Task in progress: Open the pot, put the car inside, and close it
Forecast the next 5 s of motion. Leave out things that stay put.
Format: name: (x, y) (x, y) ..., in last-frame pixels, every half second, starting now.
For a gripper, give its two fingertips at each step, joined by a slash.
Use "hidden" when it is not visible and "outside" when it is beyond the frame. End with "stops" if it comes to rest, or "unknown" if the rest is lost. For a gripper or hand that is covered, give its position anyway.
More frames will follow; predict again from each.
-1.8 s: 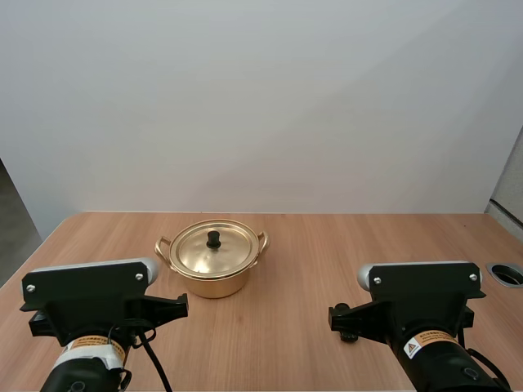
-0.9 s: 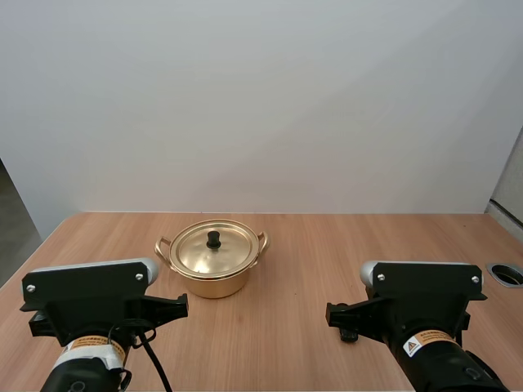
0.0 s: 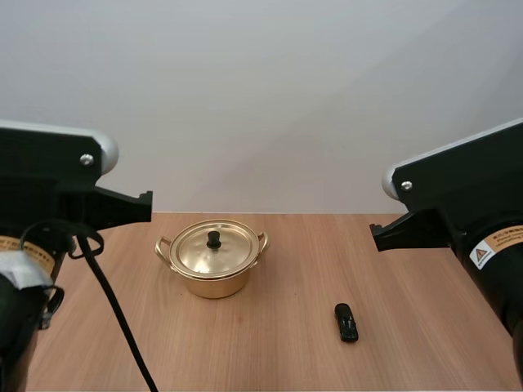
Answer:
gold pot lid with black knob: (214, 247) (214, 247) (214, 247) (214, 247) (214, 247) (214, 247) (215, 243) (221, 206) (226, 110) (194, 37) (183, 11)
robot's left gripper: (67, 157)/(67, 157) (122, 120)/(122, 120) (187, 187)/(218, 198) (198, 220)/(227, 229) (209, 221)/(235, 233) (199, 229)/(223, 243) (208, 236)/(218, 242) (213, 198)/(224, 204) (209, 89)/(226, 95) outside outside
robot's right gripper: (438, 171)/(438, 171) (370, 240)/(370, 240) (362, 240)/(362, 240) (363, 241)/(363, 241) (369, 240)/(369, 240) (370, 240)/(370, 240) (370, 240)/(370, 240) (369, 247)/(369, 247) (369, 259)/(369, 259) (354, 276)/(363, 273) (338, 289)/(373, 280)

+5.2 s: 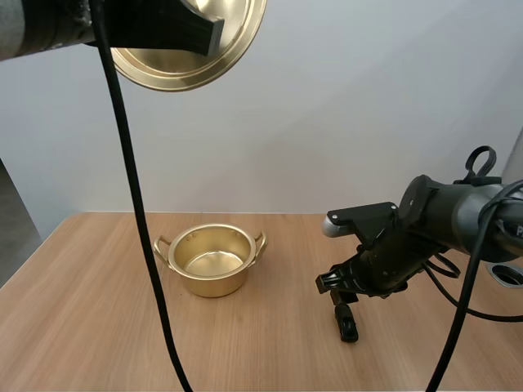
gold pot lid with black knob: (185, 12) (185, 11) (184, 11) (176, 8) (164, 8) (150, 0) (152, 0) (157, 0) (159, 0) (163, 13) (174, 59)
black toy car: (346, 323) (346, 323) (346, 323) (349, 322) (348, 292) (275, 205) (213, 235) (214, 254) (206, 273) stops
robot's left gripper: outside outside outside outside outside outside outside outside outside outside (153, 49)/(178, 56)
robot's right gripper: (336, 298)/(370, 290) (331, 306)/(364, 297) (333, 319)/(365, 310) (336, 326)/(362, 317) (340, 295)/(355, 288) (268, 212)/(282, 202) (204, 241)/(217, 231) (206, 261)/(218, 251) (204, 256)/(217, 246) (227, 186)/(227, 186) (337, 141)/(337, 141)

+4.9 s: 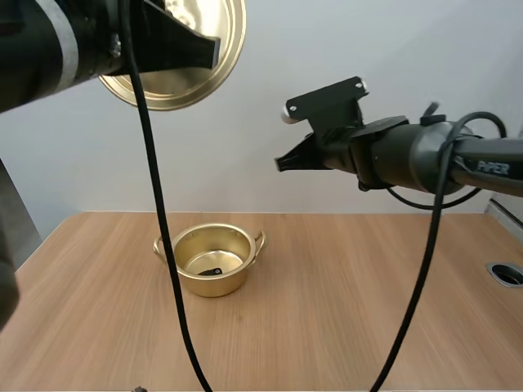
gold pot lid with black knob: (170, 38) (190, 146) (200, 161) (208, 195) (215, 228) (214, 241) (211, 247) stops
robot's left gripper: (136, 21)/(164, 28) (169, 137)/(185, 143) (185, 152)/(199, 159) (208, 185)/(218, 193) (212, 223)/(221, 229) (206, 231)/(215, 238) (207, 238)/(216, 245) (204, 228)/(223, 244) (202, 153)/(233, 174) (150, 67)/(205, 75) (105, 112)/(177, 120)
robot's right gripper: (312, 146)/(312, 146) (399, 143)/(399, 143) (417, 146)/(417, 146) (416, 154)/(416, 154) (416, 156)/(416, 156) (415, 156)/(415, 156) (415, 156)/(415, 156) (415, 156)/(415, 156) (405, 161)/(405, 161) (392, 169)/(392, 169) (392, 157)/(392, 157)

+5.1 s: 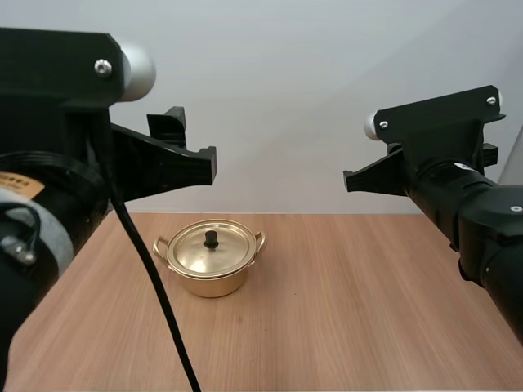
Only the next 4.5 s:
robot's left gripper: (100, 114)/(177, 118) (46, 98)/(142, 124) (95, 183)/(161, 196) (115, 283)/(168, 281) (113, 283)/(156, 280) (135, 279)/(135, 279) (135, 279)/(135, 279) (135, 279)/(135, 279) (135, 279)/(135, 279) (140, 279)/(140, 279)
robot's right gripper: (395, 149)/(395, 149) (423, 142)/(423, 142) (392, 160)/(392, 160) (389, 200)/(389, 200) (393, 233)/(393, 233) (384, 261)/(384, 261) (404, 224)/(404, 224) (397, 245)/(397, 245) (371, 266)/(371, 266) (375, 282)/(375, 282)

